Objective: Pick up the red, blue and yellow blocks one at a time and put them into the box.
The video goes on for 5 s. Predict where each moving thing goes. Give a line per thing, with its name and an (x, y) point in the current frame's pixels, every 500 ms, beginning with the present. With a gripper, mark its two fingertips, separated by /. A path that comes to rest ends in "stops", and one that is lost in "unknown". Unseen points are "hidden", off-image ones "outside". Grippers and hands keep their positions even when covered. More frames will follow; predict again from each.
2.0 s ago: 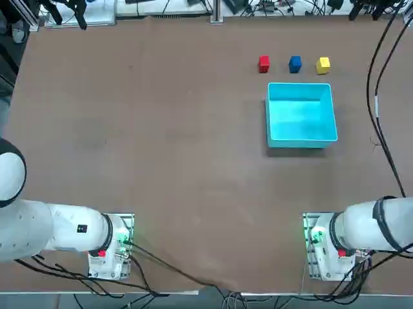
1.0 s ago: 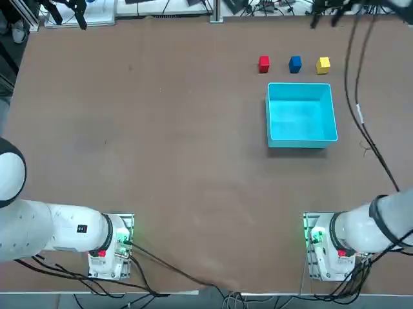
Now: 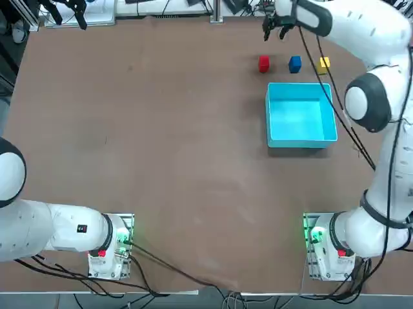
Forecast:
red block: (264, 64) (264, 64) (264, 64) (264, 64) (264, 64) (264, 64) (267, 63) (278, 59) (288, 65) (291, 97) (285, 118)
right gripper: (266, 40)/(281, 39) (259, 51)/(274, 50) (260, 56)/(275, 55) (258, 58)/(273, 57) (258, 61)/(272, 60) (258, 64)/(271, 63) (260, 65)/(273, 64) (270, 61)/(285, 59) (280, 67)/(295, 65) (285, 99)/(299, 98) (278, 120)/(292, 120)

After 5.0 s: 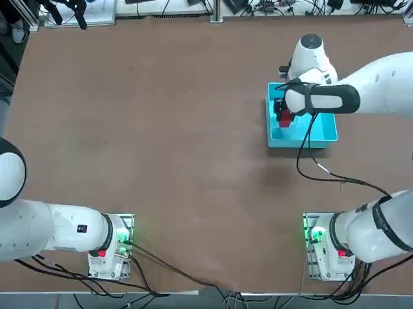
red block: (285, 118) (284, 121) (282, 129) stops
blue block: hidden hidden hidden hidden (295, 64) (295, 64) (295, 64) (295, 64) (295, 64) (296, 64) (299, 55)
right gripper: (278, 120)/(292, 120) (277, 123)/(291, 122) (277, 122)/(294, 123) (284, 109)/(301, 109) (297, 78)/(315, 78) (298, 61)/(314, 61) (292, 58)/(307, 58) (290, 58)/(305, 57) (291, 64)/(305, 62) (289, 67)/(302, 65) (292, 58)/(305, 56)

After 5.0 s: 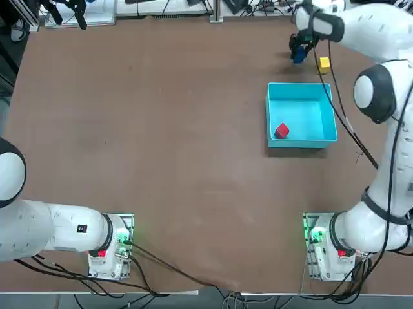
blue block: (299, 55) (310, 55) (317, 84) (312, 110) (310, 122) (310, 126) (309, 130) stops
right gripper: (292, 58)/(305, 56) (302, 58)/(317, 56) (309, 87)/(324, 84) (305, 113)/(320, 111) (304, 125)/(318, 123) (305, 117)/(320, 116) (306, 110)/(323, 109) (309, 95)/(326, 94) (312, 78)/(329, 77) (316, 61)/(332, 60) (317, 59)/(332, 57)

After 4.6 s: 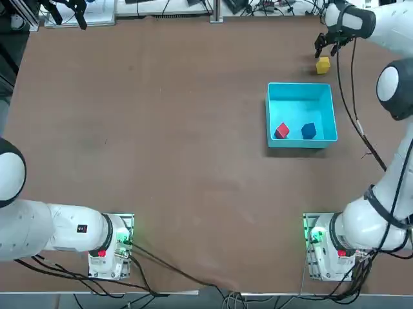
yellow block: (323, 65) (323, 65) (324, 65) (324, 64) (329, 50) (327, 53) (312, 91) (309, 99) (310, 100) (307, 103) (307, 102)
right gripper: (317, 57)/(332, 55) (317, 60)/(332, 58) (316, 64)/(331, 60) (316, 68)/(330, 62) (322, 53)/(337, 48) (318, 56)/(334, 51) (304, 93)/(319, 89) (301, 101)/(316, 98) (302, 102)/(318, 99) (302, 99)/(318, 98) (306, 85)/(323, 85)

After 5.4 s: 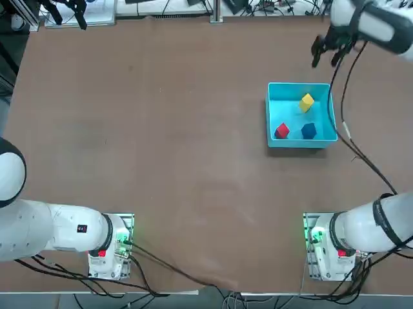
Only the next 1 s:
right gripper: (314, 66)/(334, 66) (330, 31)/(352, 30) (339, 22)/(363, 21)

